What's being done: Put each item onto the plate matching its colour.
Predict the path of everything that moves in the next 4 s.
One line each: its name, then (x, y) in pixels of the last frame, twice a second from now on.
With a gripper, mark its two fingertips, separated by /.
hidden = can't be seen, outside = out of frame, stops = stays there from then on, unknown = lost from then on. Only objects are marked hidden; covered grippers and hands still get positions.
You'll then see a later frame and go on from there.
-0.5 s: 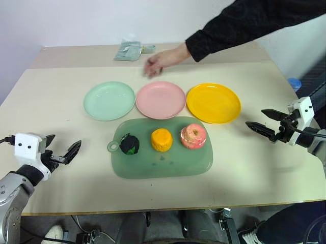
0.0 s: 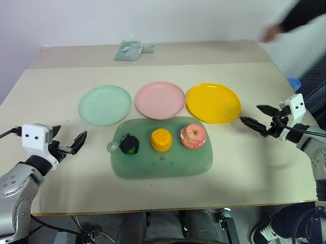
dark green round item: (129, 144) (130, 143) (130, 142) (130, 138) (95, 109) stops
yellow round cake: (161, 140) (161, 140) (161, 140) (161, 140) (161, 140) (161, 140) (165, 115) (193, 107) (209, 102)
left gripper: (61, 126)/(87, 131) (86, 128)/(106, 137) (111, 131)/(125, 142) (130, 131)/(140, 142) (96, 101)/(112, 104) (104, 127)/(118, 145) (122, 148)/(134, 170) (131, 148)/(143, 171) (137, 146)/(148, 171)
right gripper: (256, 106)/(239, 117) (247, 114)/(232, 128) (239, 121)/(226, 138) (232, 128)/(220, 147) (199, 110)/(187, 133) (167, 126)/(157, 146) (169, 104)/(159, 117) (191, 104)/(181, 121) (201, 118)/(192, 137)

